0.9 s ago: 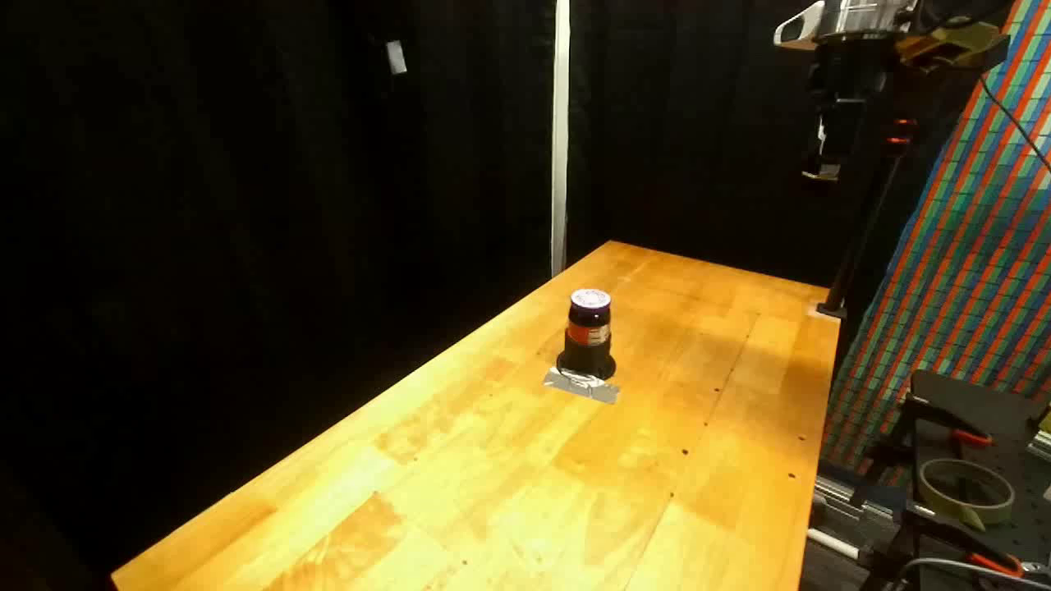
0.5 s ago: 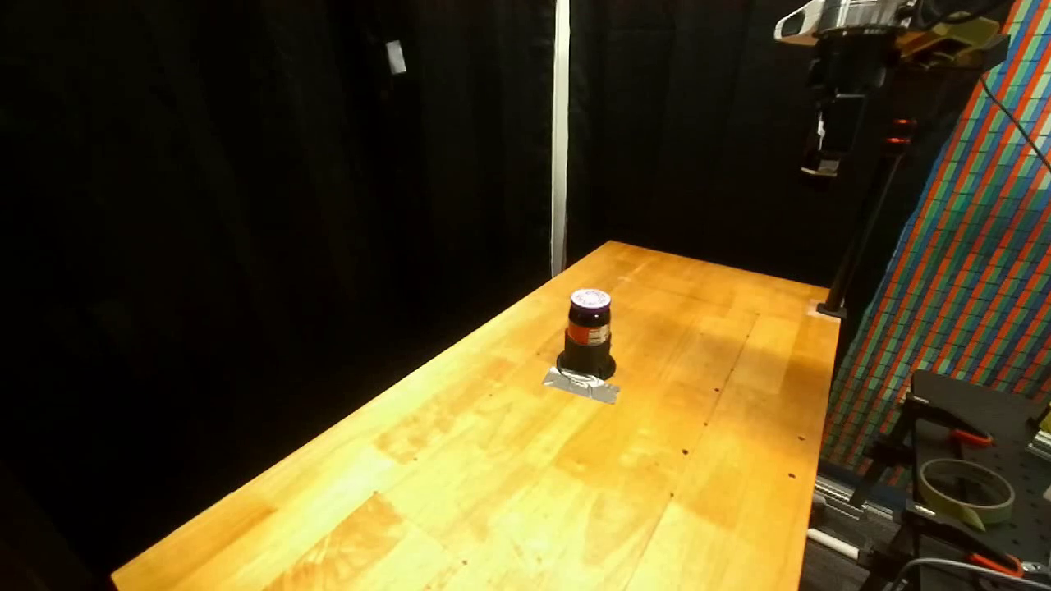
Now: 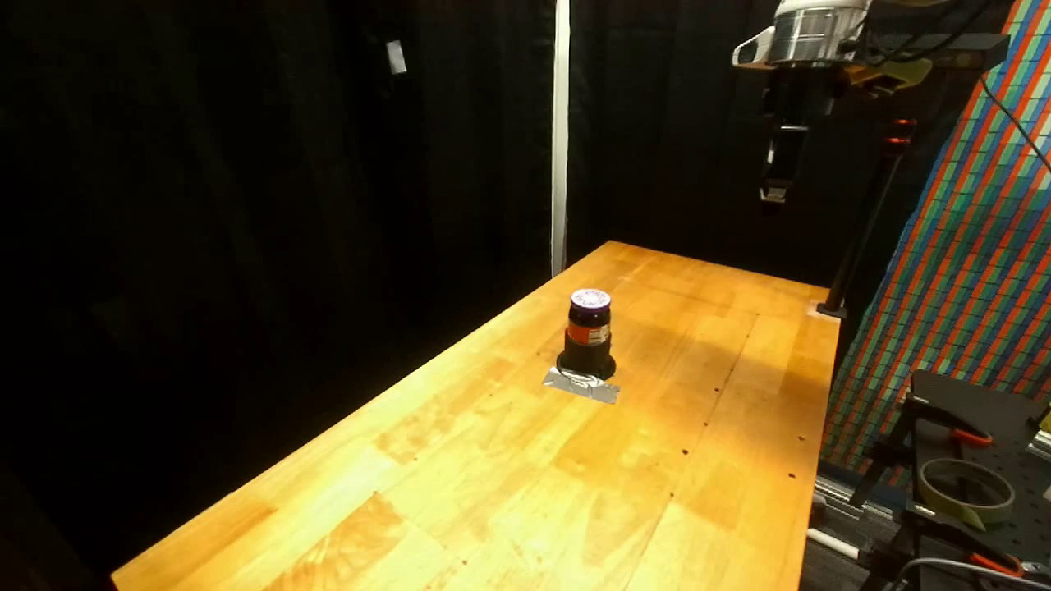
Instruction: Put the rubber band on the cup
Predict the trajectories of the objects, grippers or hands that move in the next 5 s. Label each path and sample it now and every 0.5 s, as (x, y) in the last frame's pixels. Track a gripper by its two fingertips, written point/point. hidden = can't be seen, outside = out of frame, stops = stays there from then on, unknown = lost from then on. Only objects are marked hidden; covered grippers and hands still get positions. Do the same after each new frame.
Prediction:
rubber band: (772, 158) (672, 221) (605, 254) (582, 278) (579, 289) (581, 296) (583, 300) (599, 304) (602, 308) stops
gripper: (767, 204)/(770, 216) (676, 231)/(658, 246) (615, 263)/(591, 281) (595, 284)/(569, 304) (592, 295)/(567, 316) (596, 301)/(572, 323) (597, 301)/(573, 326) (612, 303)/(589, 328) (624, 309)/(601, 334) (629, 319)/(613, 336) (627, 324)/(623, 329)

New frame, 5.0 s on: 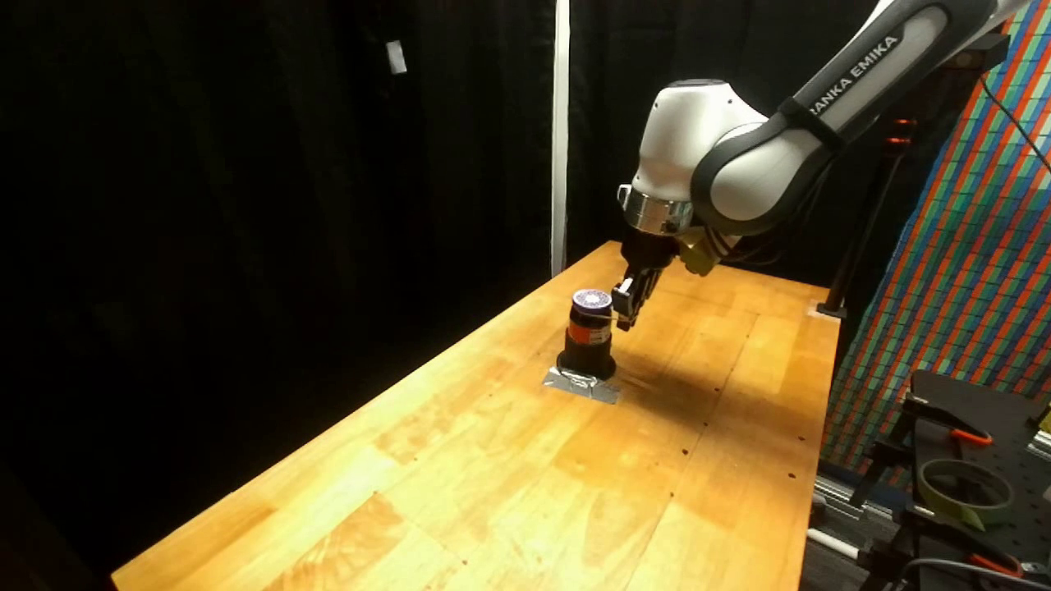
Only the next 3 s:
gripper: (627, 324)/(623, 329) (626, 322)/(621, 327) (633, 312)/(628, 316) (636, 331)/(632, 336) (634, 321)/(630, 326) (615, 301)/(611, 305) (672, 317)/(655, 335)

